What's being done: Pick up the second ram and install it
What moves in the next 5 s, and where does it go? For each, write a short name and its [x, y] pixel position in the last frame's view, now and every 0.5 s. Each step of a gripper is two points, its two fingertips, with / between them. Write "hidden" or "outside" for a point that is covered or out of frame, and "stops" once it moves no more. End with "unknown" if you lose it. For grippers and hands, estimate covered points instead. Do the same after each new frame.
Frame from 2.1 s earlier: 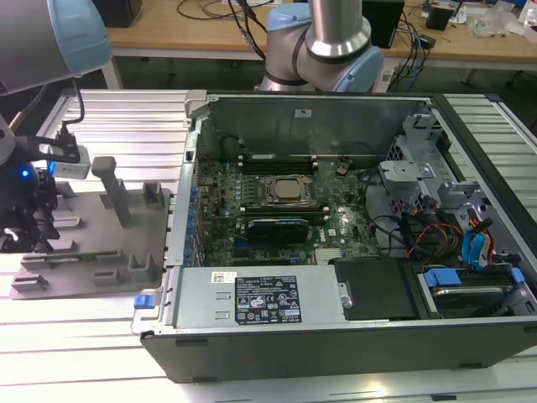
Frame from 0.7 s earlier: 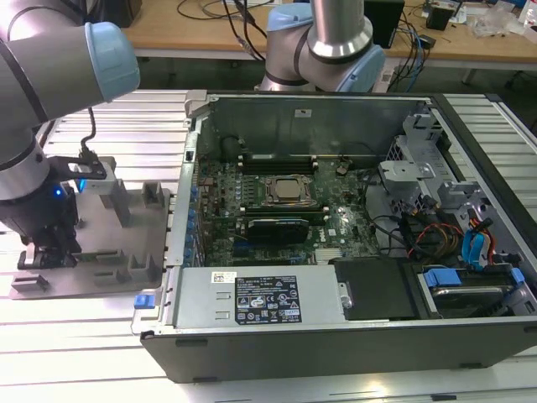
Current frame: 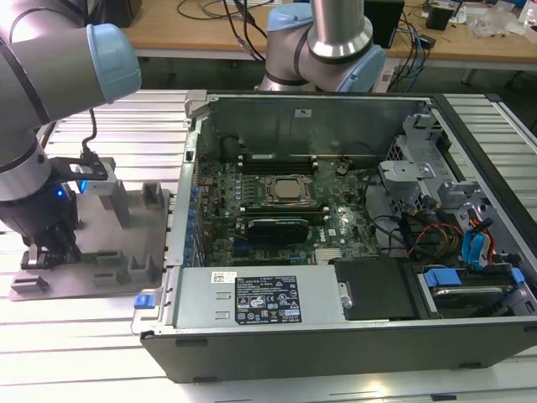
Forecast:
green RAM stick: [72, 258] [72, 258] [72, 258] [71, 257] [70, 255] [67, 252] [65, 249] [63, 246] [60, 242] [57, 238] [53, 232]
gripper: [72, 262]/[72, 262] [72, 262]/[72, 262] [72, 262]/[72, 262] [72, 262]/[72, 262] [71, 260]/[71, 260] [67, 254]/[67, 255] [66, 252]/[66, 253] [64, 249]/[64, 249] [61, 244]/[61, 244] [59, 239]/[58, 240] [56, 235]/[56, 235]

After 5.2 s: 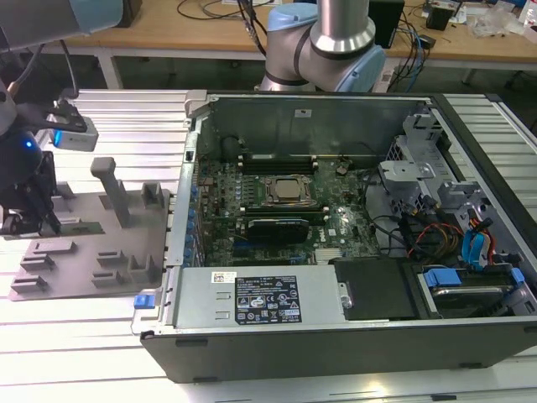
green RAM stick: [52, 230] [50, 227] [47, 223] [44, 217] [41, 213] [39, 209] [37, 205] [34, 202] [33, 200] [31, 198] [27, 194]
gripper: [54, 232]/[54, 232] [52, 228]/[52, 229] [49, 222]/[48, 223] [46, 218]/[46, 218] [44, 215]/[44, 215] [42, 210]/[41, 211] [39, 206]/[39, 206] [38, 203]/[37, 204] [36, 200]/[35, 201] [34, 197]/[34, 197] [32, 193]/[31, 194]

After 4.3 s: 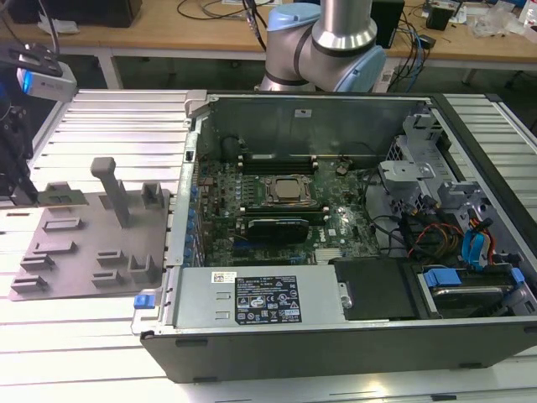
green RAM stick: [32, 199] [29, 195] [25, 191] [21, 185] [17, 180] [12, 173] [4, 162] [1, 157] [13, 157] [25, 157] [37, 157]
gripper: [35, 198]/[35, 199] [32, 194]/[32, 195] [31, 191]/[30, 192] [29, 188]/[28, 188] [23, 178]/[23, 179] [19, 170]/[18, 170] [11, 157]/[11, 157] [10, 155]/[10, 155] [20, 155]/[19, 155] [39, 155]/[39, 155] [53, 154]/[53, 155]

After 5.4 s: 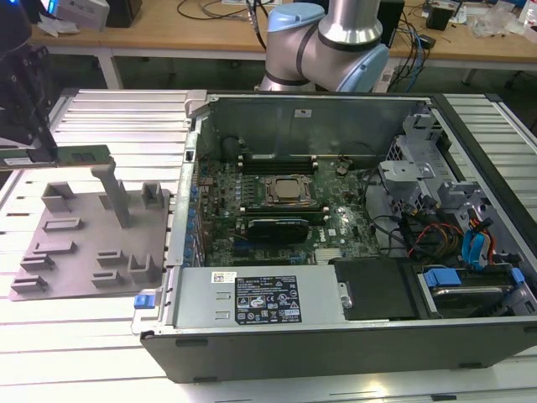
green RAM stick: [46, 157] [57, 157] [69, 157] [83, 157] [92, 158] [102, 158] [113, 158] [124, 158] [141, 158] [158, 157] [174, 156]
gripper: [59, 155]/[59, 155] [68, 154]/[68, 155] [85, 154]/[85, 155] [96, 155]/[96, 155] [106, 155]/[106, 155] [113, 155]/[112, 156] [123, 155]/[123, 156] [137, 155]/[136, 156] [153, 155]/[153, 156] [166, 154]/[166, 155] [182, 153]/[181, 154]

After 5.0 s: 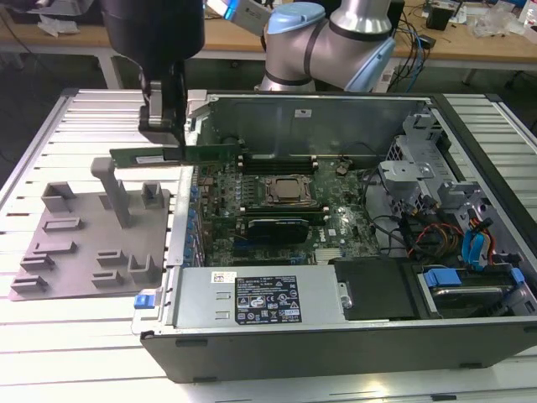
green RAM stick: [174, 156] [187, 155] [196, 155] [205, 155] [214, 156] [222, 156] [230, 157] [241, 157] [251, 158] [261, 157] [271, 156]
gripper: [182, 153]/[181, 154] [195, 152]/[195, 153] [201, 152]/[201, 153] [210, 152]/[210, 153] [221, 154]/[221, 154] [225, 154]/[225, 155] [233, 155]/[233, 155] [240, 153]/[240, 153] [254, 155]/[254, 156] [264, 155]/[264, 156] [277, 154]/[278, 154]

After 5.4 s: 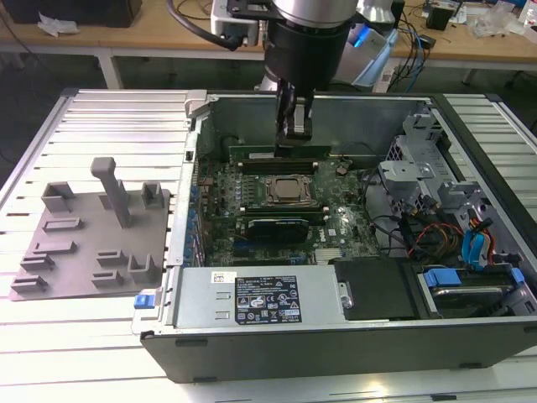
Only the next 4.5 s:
green RAM stick: [279, 154] [284, 154] [288, 153] [292, 153] [296, 152] stops
gripper: [282, 152]/[282, 153] [290, 149]/[290, 150] [296, 146]/[296, 147] [298, 144]/[299, 144] [297, 151]/[298, 152] stops

